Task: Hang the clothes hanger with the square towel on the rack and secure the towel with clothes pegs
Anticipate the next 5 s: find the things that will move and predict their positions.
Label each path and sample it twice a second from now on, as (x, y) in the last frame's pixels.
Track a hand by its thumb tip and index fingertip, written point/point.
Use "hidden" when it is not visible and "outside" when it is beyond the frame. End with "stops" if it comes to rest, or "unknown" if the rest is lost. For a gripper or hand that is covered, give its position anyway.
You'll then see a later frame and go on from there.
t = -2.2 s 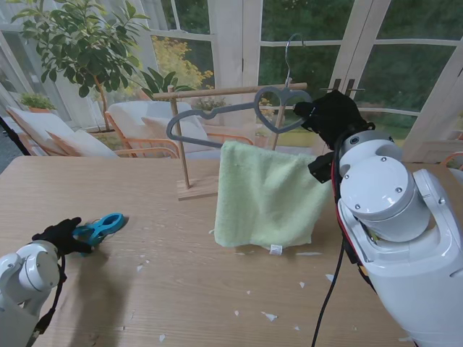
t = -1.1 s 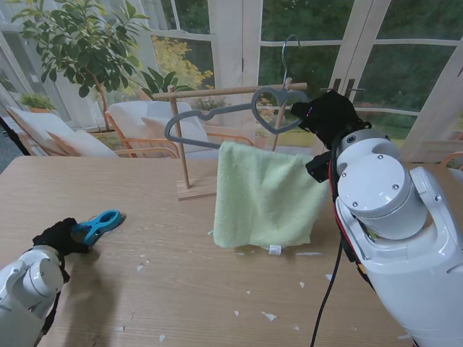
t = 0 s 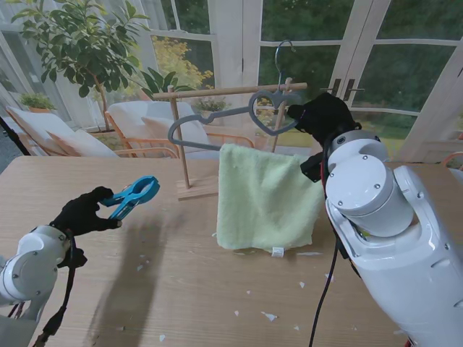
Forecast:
grey clothes hanger with heart: (271, 122) (265, 123) (259, 125) (256, 127) (254, 128) (250, 130) (247, 132) (247, 133) (247, 133) (252, 132) (240, 139)
light green square towel: (269, 198) (264, 198) (259, 197) (258, 196) (257, 198) (255, 199) (254, 200) (255, 200) (255, 200) (257, 200) (249, 205)
blue clothes peg: (132, 197) (153, 182) (175, 167) (181, 154) (187, 151) (194, 155) (196, 155) (200, 157) (202, 156) (204, 153) (193, 168)
left robot hand: (120, 224)/(111, 193) (136, 208)/(131, 172) (154, 191)/(151, 150) (155, 176)/(156, 133) (159, 170)/(166, 127) (165, 172)/(178, 130) (169, 170)/(184, 131) (175, 175)/(191, 129) (182, 181)/(197, 125) (182, 163)/(174, 108) (205, 145)/(202, 100)
right robot hand: (289, 111)/(299, 111) (280, 112)/(291, 113) (271, 113)/(282, 114) (267, 115)/(278, 115) (265, 117)/(276, 117) (262, 118)/(273, 117) (258, 120)/(270, 119) (258, 120)/(270, 120) (259, 121)/(271, 120) (263, 119)/(275, 119) (252, 127)/(263, 125)

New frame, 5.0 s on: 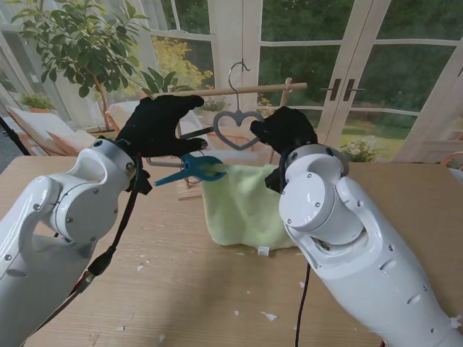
grey clothes hanger with heart: (240, 139) (236, 141) (232, 143) (231, 144) (235, 143) (241, 142) (240, 141) (238, 140) stops
light green square towel: (249, 205) (245, 207) (242, 209) (240, 210) (243, 211) (247, 210) (248, 207) (247, 204) stops
blue clothes peg: (193, 168) (189, 170) (185, 173) (184, 176) (187, 178) stops
left robot hand: (205, 145)/(202, 100) (220, 139)/(210, 110) (229, 134)/(216, 119) (229, 132)/(216, 125) (230, 135)/(216, 126) (231, 137)/(217, 127) (231, 135)/(216, 127) (230, 132)/(215, 127) (226, 133)/(212, 128) stops
right robot hand: (252, 127)/(263, 125) (247, 128)/(259, 127) (243, 129)/(255, 128) (241, 128)/(254, 127) (246, 124)/(258, 124) (253, 120)/(265, 121) (251, 120)/(264, 117) (251, 120)/(268, 108) (262, 120)/(279, 97) (317, 143)/(330, 112) (360, 197)/(372, 169)

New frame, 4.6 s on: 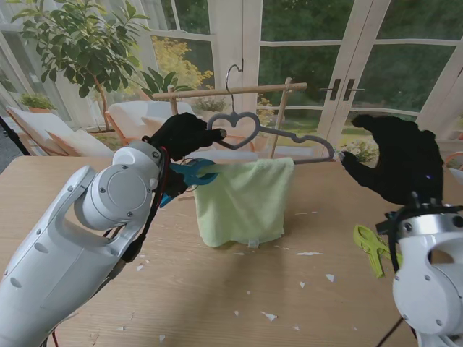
blue clothes peg: (187, 176) (189, 176) (190, 176) (190, 176) (191, 177) (191, 177) (190, 176) (191, 177) (193, 176) (195, 174) (196, 173)
lime green clothes peg: (373, 247) (373, 247) (373, 247) (373, 247) (373, 247) (373, 248) (373, 250) (370, 244) (351, 232) (332, 221) (318, 207)
left robot hand: (224, 134)/(211, 128) (227, 134)/(213, 128) (229, 134)/(214, 127) (230, 134)/(215, 128) (230, 135)/(216, 128) (231, 136)/(216, 128) (231, 135)/(216, 128) (231, 134)/(216, 128) (232, 133)/(218, 127) (234, 133)/(219, 127) (236, 133)/(221, 127)
right robot hand: (341, 155)/(353, 121) (367, 211)/(378, 185) (377, 250)/(394, 227) (371, 264)/(398, 239) (368, 272)/(399, 245) (367, 276)/(396, 248) (372, 279)/(397, 248) (375, 275)/(394, 239) (362, 266)/(375, 223) (347, 255)/(356, 208) (336, 240)/(342, 191)

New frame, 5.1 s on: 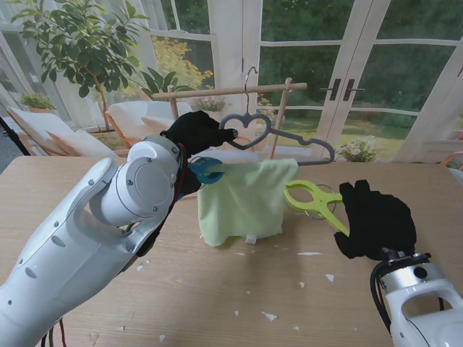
grey clothes hanger with heart: (242, 140) (248, 141) (252, 143) (258, 144) (261, 146) (258, 145) (256, 143) (256, 143) (254, 144) (251, 142) (250, 144)
light green square towel: (245, 200) (249, 202) (251, 203) (257, 205) (256, 205) (253, 204) (252, 203) stops
blue clothes peg: (197, 173) (201, 173) (203, 173) (209, 173) (210, 173) (207, 173) (205, 172) (205, 172) (205, 173) (202, 174) (200, 176)
lime green clothes peg: (317, 202) (319, 187) (323, 176) (323, 173) (318, 176) (316, 178) (316, 179) (315, 179) (313, 179) (310, 176) (307, 176)
left robot hand: (237, 134)/(222, 128) (242, 135)/(227, 129) (246, 136)/(231, 130) (252, 138)/(237, 131) (256, 139)/(241, 132) (252, 137)/(237, 130) (250, 136)/(235, 129) (250, 135)/(234, 129) (247, 136)/(233, 130) (244, 134)/(229, 129) (242, 137)/(226, 131)
right robot hand: (336, 235)/(341, 186) (343, 222)/(341, 169) (349, 212)/(342, 157) (347, 206)/(340, 152) (337, 208)/(332, 157) (321, 209)/(329, 153) (316, 188)/(332, 134) (315, 159)/(333, 111) (293, 153)/(301, 116) (277, 150)/(282, 125) (252, 147)/(263, 129)

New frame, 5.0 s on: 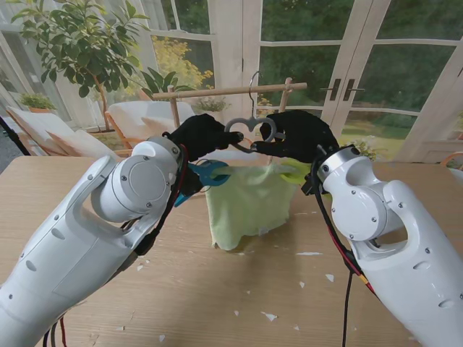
grey clothes hanger with heart: (250, 144) (255, 144) (258, 144) (257, 141) (250, 136) (247, 134) (250, 132) (252, 129) (252, 134) (249, 136) (247, 136)
light green square towel: (250, 202) (258, 206) (261, 204) (260, 199) (255, 197) stops
blue clothes peg: (200, 176) (205, 178) (208, 175) (210, 167) (205, 159) (205, 156) (207, 152) (208, 149) (209, 155) (209, 158) (209, 160)
lime green clothes peg: (307, 176) (318, 180) (320, 179) hidden hidden (298, 173) (297, 172) (297, 171) (297, 176) (295, 171) (294, 168)
left robot hand: (242, 137)/(226, 131) (247, 135)/(231, 128) (245, 135)/(231, 120) (222, 136)/(213, 112) (196, 168)/(193, 137) (199, 190)/(200, 157) (198, 198)/(200, 166) (195, 199)/(198, 167) stops
right robot hand: (252, 147)/(263, 129) (251, 134)/(269, 127) (258, 132)/(273, 128) (259, 129)/(272, 126) (251, 128)/(264, 125) (248, 127)/(262, 125) (250, 126)/(263, 124) (252, 124)/(265, 122) (251, 129)/(265, 127) (250, 128)/(263, 125) (250, 128)/(263, 120)

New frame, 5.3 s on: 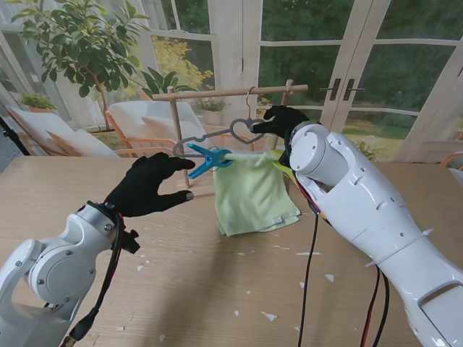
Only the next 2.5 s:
left robot hand: (192, 196)/(195, 165) (197, 197)/(197, 168) (202, 200)/(200, 174) (208, 202)/(204, 179) (216, 205)/(212, 187) (218, 207)/(216, 190)
right robot hand: (251, 129)/(264, 116) (249, 155)/(261, 135) (245, 191)/(253, 163) (241, 221)/(245, 187) (237, 228)/(236, 196) (237, 228)/(235, 195)

